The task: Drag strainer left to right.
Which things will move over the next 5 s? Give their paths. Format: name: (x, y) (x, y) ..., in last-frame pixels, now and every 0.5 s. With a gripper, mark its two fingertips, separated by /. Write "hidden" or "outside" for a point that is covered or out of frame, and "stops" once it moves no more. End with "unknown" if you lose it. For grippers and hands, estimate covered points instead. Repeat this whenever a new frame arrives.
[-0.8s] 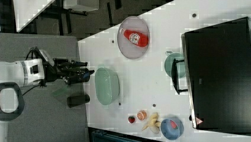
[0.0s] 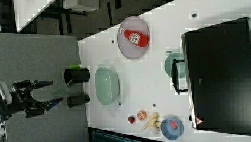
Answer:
green oval strainer: (107, 86) (107, 86) (107, 86) (107, 86) (107, 86) (107, 86) (108, 86) (115, 85) (124, 84) (133, 83) (140, 82)
black robot gripper: (53, 83)/(64, 98) (65, 83)/(73, 99) (78, 84)/(82, 99) (92, 83)/(94, 98) (107, 80)/(109, 95) (110, 79)/(112, 94) (111, 78)/(112, 94) (118, 77)/(120, 93) (128, 75)/(129, 92) (139, 73)/(141, 91) (144, 73)/(146, 91)

